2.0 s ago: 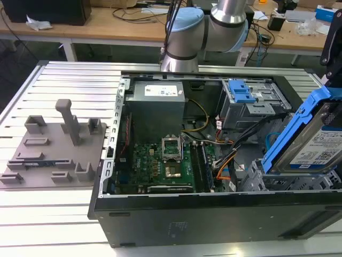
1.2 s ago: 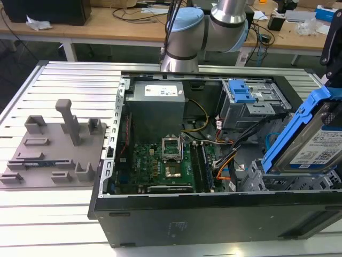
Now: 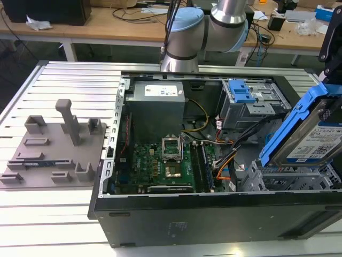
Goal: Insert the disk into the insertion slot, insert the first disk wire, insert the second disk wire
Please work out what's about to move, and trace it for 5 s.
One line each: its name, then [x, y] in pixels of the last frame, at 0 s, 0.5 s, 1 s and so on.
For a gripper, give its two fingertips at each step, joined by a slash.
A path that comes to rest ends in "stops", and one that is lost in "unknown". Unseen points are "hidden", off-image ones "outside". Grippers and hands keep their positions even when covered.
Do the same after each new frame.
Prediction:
gripper: [318, 102]/[329, 118] [320, 103]/[332, 119] [321, 104]/[333, 119] [321, 104]/[333, 119] [321, 103]/[333, 119] [318, 102]/[329, 117] [314, 100]/[325, 115] [312, 100]/[323, 115] stops

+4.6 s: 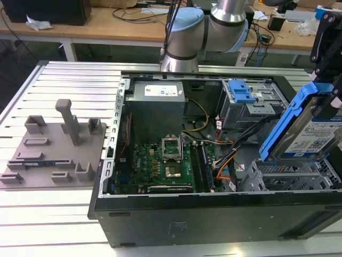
hard disk in blue caddy: [314, 124] [314, 125] [313, 126] [313, 127] [312, 128] [312, 129] [311, 131] [310, 132] [310, 133] [309, 135] [308, 136]
gripper: [311, 100]/[321, 114] [311, 101]/[321, 115] [310, 102]/[321, 116] [309, 103]/[319, 118] [309, 104]/[319, 119] [309, 105]/[319, 120] [308, 107]/[318, 122] [308, 109]/[317, 123] [307, 110]/[317, 124] [306, 112]/[316, 126] [305, 114]/[314, 129]

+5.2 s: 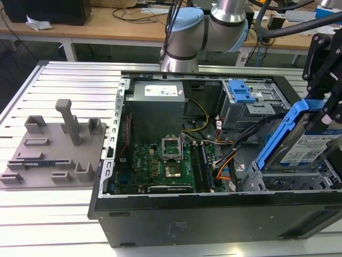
hard disk in blue caddy: [307, 137] [304, 141] [301, 145] [298, 148] [294, 155] [289, 164] [283, 173] [278, 182] [275, 187] stops
gripper: [304, 115]/[313, 130] [302, 119]/[311, 133] [298, 124]/[307, 138] [296, 128]/[304, 142] [292, 134]/[300, 148] [290, 132]/[301, 153] [289, 132]/[301, 153] [289, 132]/[301, 153] [289, 132]/[301, 153] [289, 132]/[301, 153] [291, 136]/[305, 155]

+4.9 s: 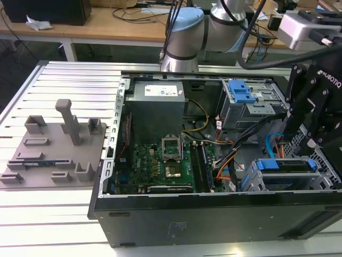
gripper: [290, 135]/[303, 154] [295, 141]/[312, 158] [297, 145]/[313, 161] [290, 134]/[304, 147] [291, 126]/[306, 137] [307, 126]/[322, 137] [306, 128]/[319, 139] [303, 126]/[316, 137] [299, 122]/[311, 131] [297, 119]/[309, 128] [302, 120]/[313, 129]

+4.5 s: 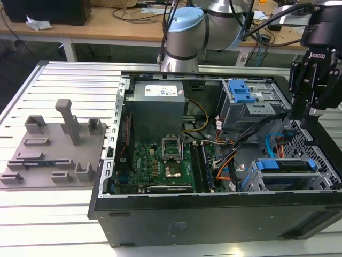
gripper: [297, 119]/[309, 128] [302, 120]/[313, 129] [305, 121]/[316, 129] [297, 121]/[307, 129] [294, 122]/[304, 129] [292, 122]/[301, 130] [289, 122]/[298, 129] [287, 123]/[296, 131] [288, 125]/[295, 131] stops

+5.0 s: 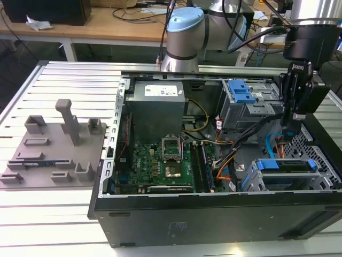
gripper: [289, 127]/[294, 131] [288, 127]/[294, 132] [288, 128]/[293, 133] [287, 129]/[292, 134] [289, 131]/[290, 132] [290, 133]/[291, 134] [292, 136]/[294, 138] [294, 139]/[296, 141] [296, 142]/[297, 144] [297, 143]/[299, 145] [300, 146]/[301, 149]

